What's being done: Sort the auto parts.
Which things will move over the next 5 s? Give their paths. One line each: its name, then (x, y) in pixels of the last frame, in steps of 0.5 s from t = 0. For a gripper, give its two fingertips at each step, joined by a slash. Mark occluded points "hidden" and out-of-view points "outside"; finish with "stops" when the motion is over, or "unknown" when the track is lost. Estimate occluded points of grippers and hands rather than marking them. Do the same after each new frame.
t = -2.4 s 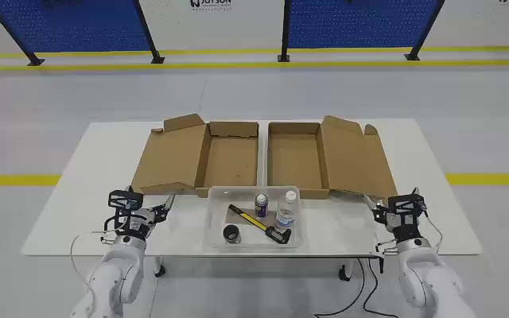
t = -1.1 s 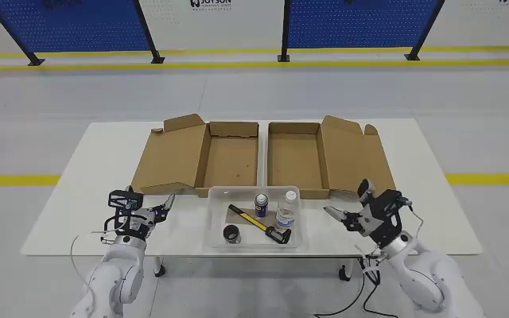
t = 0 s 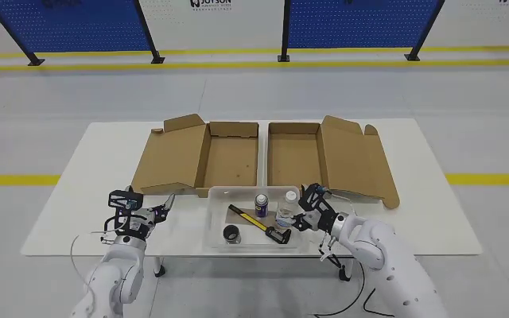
clear water bottle: (286, 211) (285, 211) (283, 209) (281, 214) (279, 219) (275, 201) (272, 177) (268, 153) (243, 157) (241, 162) (241, 164)
robot's right gripper: (277, 219)/(302, 187) (276, 211)/(291, 191) (276, 208)/(289, 191) (272, 214)/(285, 194) (271, 220)/(282, 199) (273, 217)/(283, 198) (269, 197)/(281, 179) (260, 148)/(277, 136) (235, 155)/(251, 141) (233, 157)/(248, 145) (233, 160)/(249, 149)

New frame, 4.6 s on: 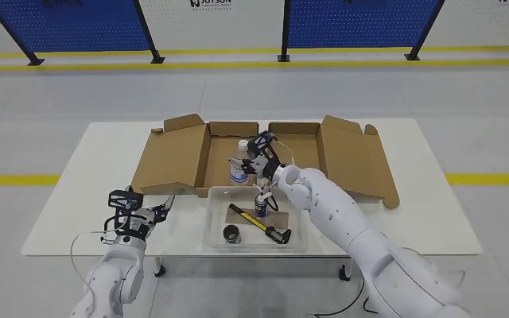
robot's right gripper: (232, 158)/(248, 147) (233, 160)/(248, 149) (233, 160)/(248, 150) (230, 166)/(254, 148) (226, 160)/(253, 138) (232, 150)/(261, 126) (272, 164)/(304, 140) (279, 206)/(306, 180) (259, 213)/(276, 196) (255, 211)/(274, 195) (250, 210)/(269, 194)

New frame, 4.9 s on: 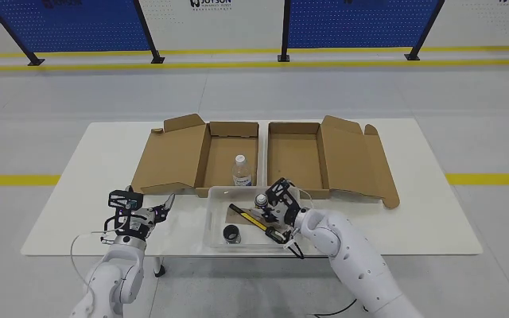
blue spray can: (261, 205) (257, 204) (257, 203) (265, 193) (274, 184) (270, 173) (267, 163) (265, 155) (265, 157) (256, 157) (252, 161)
robot's right gripper: (251, 210)/(270, 194) (252, 206)/(263, 197) (252, 203)/(262, 193) (261, 200)/(270, 188) (269, 184)/(279, 174) (278, 149)/(290, 141) (259, 154)/(269, 147) (259, 155)/(269, 147) (260, 154)/(271, 148) (250, 156)/(260, 149) (247, 160)/(258, 153)

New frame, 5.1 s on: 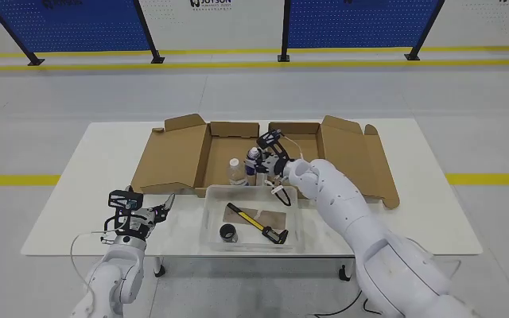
blue spray can: (252, 161) (253, 162) (249, 162) (240, 165) (230, 169) stops
robot's left gripper: (126, 188)/(175, 196) (126, 188)/(175, 196) (126, 188)/(175, 196) (126, 188)/(175, 196) (126, 188)/(175, 196) (126, 188)/(175, 196) (126, 188)/(175, 196) (126, 188)/(175, 196) (157, 179)/(204, 200) (203, 177)/(236, 217) (208, 176)/(239, 216)
robot's right gripper: (247, 160)/(257, 154) (247, 161)/(258, 154) (246, 162)/(260, 153) (246, 161)/(262, 151) (248, 148)/(275, 134) (257, 137)/(287, 122) (274, 142)/(308, 129) (303, 157)/(343, 147) (320, 166)/(361, 163) (322, 171)/(362, 170) (321, 174)/(360, 172)

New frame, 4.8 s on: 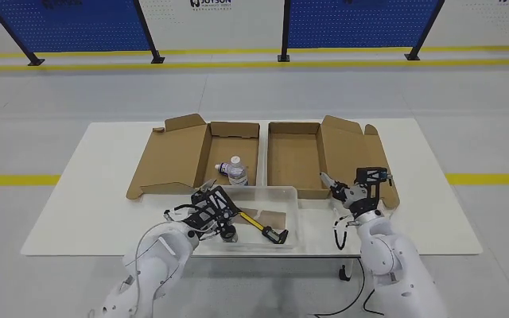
dark cylindrical metal part: (228, 233) (228, 233) (228, 233) (228, 233) (228, 233) (228, 233) (227, 233) (229, 229) (231, 226) (232, 221) (234, 217)
robot's left gripper: (208, 176)/(239, 216) (215, 172)/(247, 213) (222, 183)/(246, 222) (223, 198)/(242, 236) (226, 209)/(236, 228) (221, 212)/(230, 230) (219, 217)/(227, 233) (227, 224)/(228, 226) (227, 216)/(228, 217) (231, 211)/(232, 213) (231, 213)/(232, 215)

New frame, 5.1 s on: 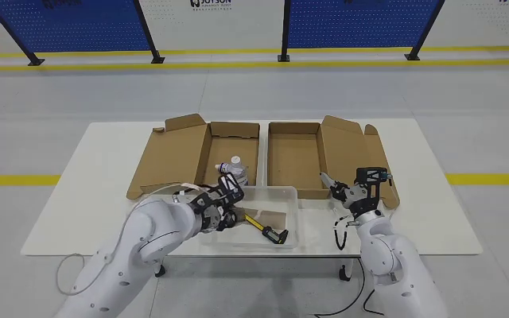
dark cylindrical metal part: (234, 216) (225, 200) (216, 184) (209, 172) (210, 174) (211, 176) stops
robot's left gripper: (230, 209)/(231, 211) (203, 173)/(205, 174) (199, 168)/(200, 169) (204, 167)/(205, 169) (206, 171)/(208, 172) (207, 171)/(209, 172) (208, 172)/(209, 173) (204, 167)/(211, 173) (204, 155)/(215, 164) (182, 153)/(213, 170) (135, 164)/(185, 176)

